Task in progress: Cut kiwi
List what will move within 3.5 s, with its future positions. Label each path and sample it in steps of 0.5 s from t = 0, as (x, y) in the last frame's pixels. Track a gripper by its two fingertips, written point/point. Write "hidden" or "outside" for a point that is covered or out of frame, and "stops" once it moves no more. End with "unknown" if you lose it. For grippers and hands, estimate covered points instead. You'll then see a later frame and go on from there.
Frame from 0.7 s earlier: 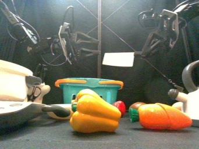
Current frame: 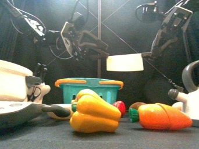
toy cleaver with white blade: (127, 62) (130, 68) (129, 70) (127, 72) (133, 76) (135, 86) (134, 94) (133, 99)
left gripper: (108, 47)/(109, 55) (110, 51)/(110, 59) (113, 59)/(112, 65) (115, 70)/(113, 72) (120, 74)/(118, 76) (122, 84)/(119, 86) (121, 92)/(119, 95) (120, 98)/(118, 100)
right gripper: (153, 58)/(151, 55) (155, 64)/(153, 61) (155, 66)/(153, 63) (154, 70)/(152, 66) (160, 74)/(158, 71) (162, 85)/(159, 81) (162, 93)/(159, 89) (161, 100)/(158, 95)

